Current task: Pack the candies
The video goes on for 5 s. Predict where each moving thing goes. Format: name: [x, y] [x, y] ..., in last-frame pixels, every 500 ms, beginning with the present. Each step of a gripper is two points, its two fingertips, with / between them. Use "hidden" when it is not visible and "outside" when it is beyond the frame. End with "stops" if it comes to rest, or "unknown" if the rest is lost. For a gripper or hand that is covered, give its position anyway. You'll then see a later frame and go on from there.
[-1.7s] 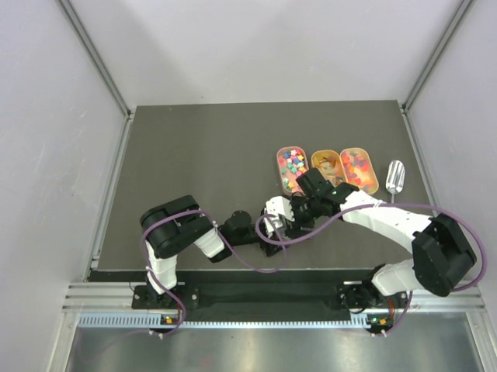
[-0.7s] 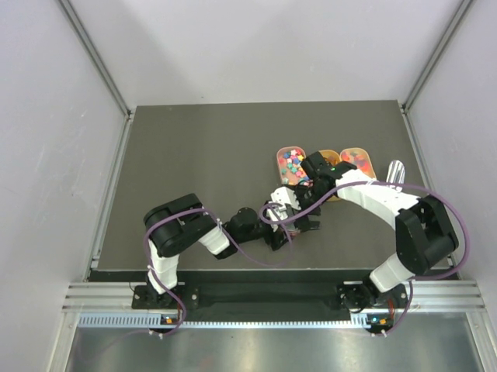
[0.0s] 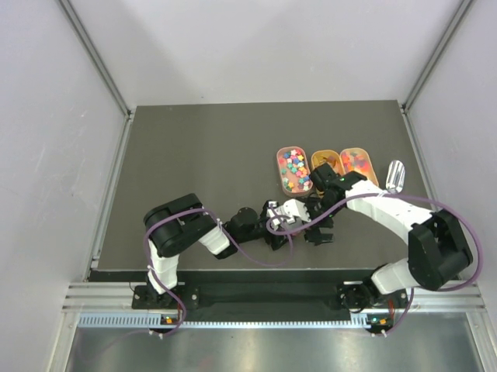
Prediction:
robot's right gripper: [315, 244]/[306, 219] [326, 242]/[319, 215] [309, 221]/[301, 198] [306, 227]/[292, 205] [305, 228]/[292, 205] [314, 246]/[301, 222] [312, 230]/[303, 204] [301, 220]/[291, 197] [301, 224]/[288, 203] [306, 231]/[294, 207] [314, 244]/[304, 219]

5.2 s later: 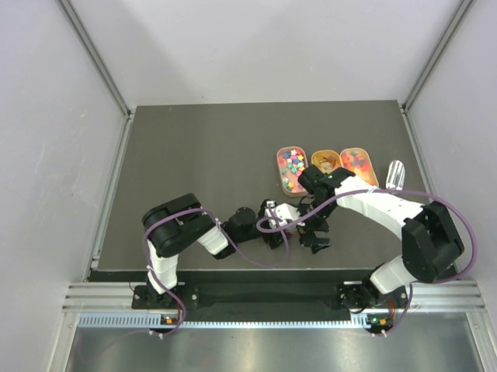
robot's right gripper: [313, 252]/[302, 228] [321, 237]/[313, 211] [302, 220]/[294, 197] [298, 227]/[285, 206] [299, 231]/[288, 207] [300, 234]/[291, 210] [303, 238]/[294, 212] [305, 245]/[297, 220] [312, 228]/[303, 203] [304, 219]/[286, 198] [306, 223]/[285, 205]

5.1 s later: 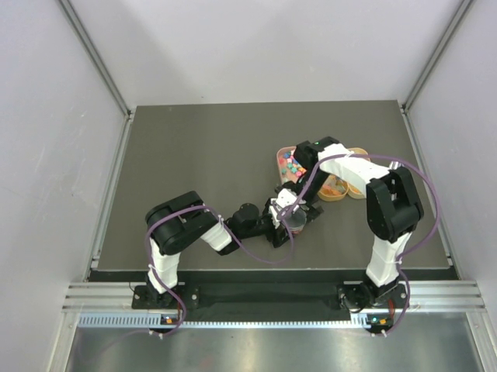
round silver lid: [294, 217] [294, 217] [294, 217] [293, 217] [292, 216] [290, 215] [290, 215] [287, 217] stops
robot's left gripper: [285, 214]/[294, 234] [285, 215]/[294, 234] [285, 215]/[294, 234] [285, 215]/[294, 235] [284, 215]/[293, 234] [283, 215]/[292, 234] [280, 213]/[291, 234] [275, 214]/[285, 236] [259, 215]/[267, 238] [203, 167]/[227, 176] unknown
robot's right gripper: [306, 224]/[284, 207] [303, 224]/[285, 209] [301, 227]/[289, 208] [296, 228]/[289, 208] [292, 228]/[289, 207] [289, 228]/[289, 207] [287, 231]/[288, 206] [289, 232]/[287, 207] [300, 229]/[298, 205] [337, 182]/[359, 168] unknown

